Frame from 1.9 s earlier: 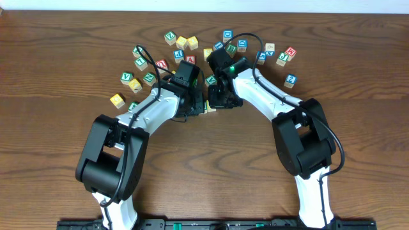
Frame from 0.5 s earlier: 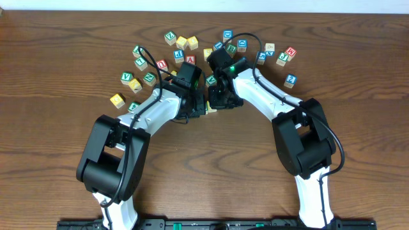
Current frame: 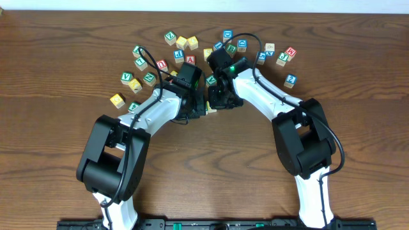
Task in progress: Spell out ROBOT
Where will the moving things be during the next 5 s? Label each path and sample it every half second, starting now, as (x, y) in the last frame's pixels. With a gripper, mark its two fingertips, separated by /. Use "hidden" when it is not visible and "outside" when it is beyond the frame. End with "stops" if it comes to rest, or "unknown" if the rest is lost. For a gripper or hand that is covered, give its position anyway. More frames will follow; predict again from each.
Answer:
robot's left gripper: (197, 112)/(198, 112) (197, 112)/(198, 112) (197, 112)/(198, 112) (197, 112)/(198, 112) (194, 110)/(196, 110) (189, 105)/(194, 105) (176, 91)/(182, 90) (159, 81)/(165, 80) (152, 85)/(158, 83) stops
robot's right gripper: (218, 106)/(219, 106) (218, 107)/(219, 107) (218, 108)/(220, 108) (219, 109)/(220, 109) (221, 110)/(225, 109) (218, 106)/(227, 104) (215, 100)/(226, 99) (212, 91)/(223, 90) (203, 84)/(212, 82) (204, 86)/(209, 86) (204, 93)/(209, 93)

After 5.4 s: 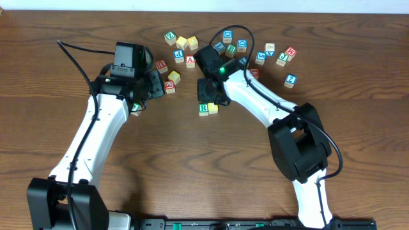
robot's left gripper: (152, 85)/(158, 84) (152, 86)/(158, 85) (152, 86)/(158, 85) (152, 86)/(158, 85) (165, 93)/(171, 92) (174, 98)/(179, 98) (174, 98)/(180, 97) (174, 97)/(180, 97) (159, 83)/(165, 82) (121, 82)/(131, 79) (111, 67)/(124, 65)
robot's right gripper: (206, 96)/(212, 96) (207, 98)/(211, 98) (205, 100)/(208, 100) (208, 96)/(211, 96) (224, 100)/(229, 100) (219, 109)/(224, 109) (219, 109)/(223, 109) (218, 110)/(223, 110) (222, 93)/(237, 93) (231, 76)/(256, 77) (227, 54)/(253, 54)

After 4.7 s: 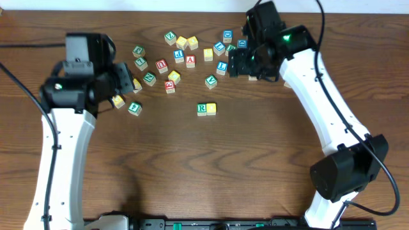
robot's left gripper: (116, 78)/(127, 76) (109, 69)/(128, 65) (104, 70)/(135, 65) (104, 70)/(135, 65) (104, 70)/(135, 64) (109, 65)/(138, 60) (122, 65)/(150, 61) (124, 62)/(151, 59) (133, 57)/(161, 55) (126, 61)/(154, 59) (124, 65)/(152, 63)
robot's right gripper: (229, 68)/(254, 69) (229, 53)/(255, 53) (228, 54)/(261, 54) (228, 54)/(261, 54) (228, 55)/(261, 54) (228, 55)/(261, 54) (228, 55)/(261, 54) (234, 52)/(267, 53) (238, 39)/(270, 42) (223, 36)/(241, 40) (225, 46)/(241, 51)

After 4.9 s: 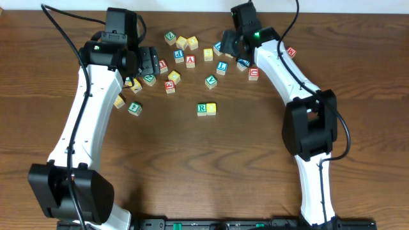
robot's right gripper: (224, 45)/(241, 50) (220, 44)/(237, 49) (221, 46)/(237, 51) (221, 44)/(235, 49) (222, 47)/(236, 52) (227, 44)/(241, 50) (227, 42)/(241, 49) (229, 44)/(241, 49) (230, 46)/(239, 51) (231, 51)/(239, 54) (233, 52)/(239, 53)

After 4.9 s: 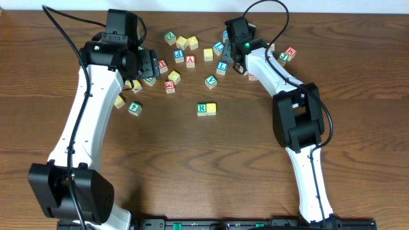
green B block: hidden hidden hidden (244, 72) (233, 100) (231, 108) stops
robot's right gripper: (232, 52)/(239, 54) (234, 46)/(241, 48) (240, 44)/(247, 45) (241, 72)/(249, 72) (230, 98)/(238, 98) (228, 104)/(236, 103) (231, 92)/(241, 92) (242, 102)/(251, 102) (237, 108)/(246, 108) (236, 108)/(242, 109) (240, 102)/(246, 103)

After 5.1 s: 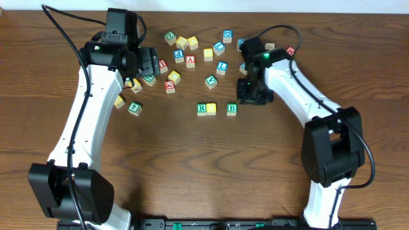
green B block: (231, 109) (231, 109) (231, 109) (229, 109) (227, 109) (226, 108) (226, 107) stops
robot's right gripper: (243, 102)/(251, 102) (245, 107)/(253, 108) (240, 115)/(247, 115) (235, 114)/(243, 115) (235, 113)/(244, 114) (234, 107)/(242, 107) (233, 105)/(242, 105) (233, 110)/(242, 111) (232, 107)/(241, 108) (231, 105)/(240, 105) (230, 105)/(239, 105)

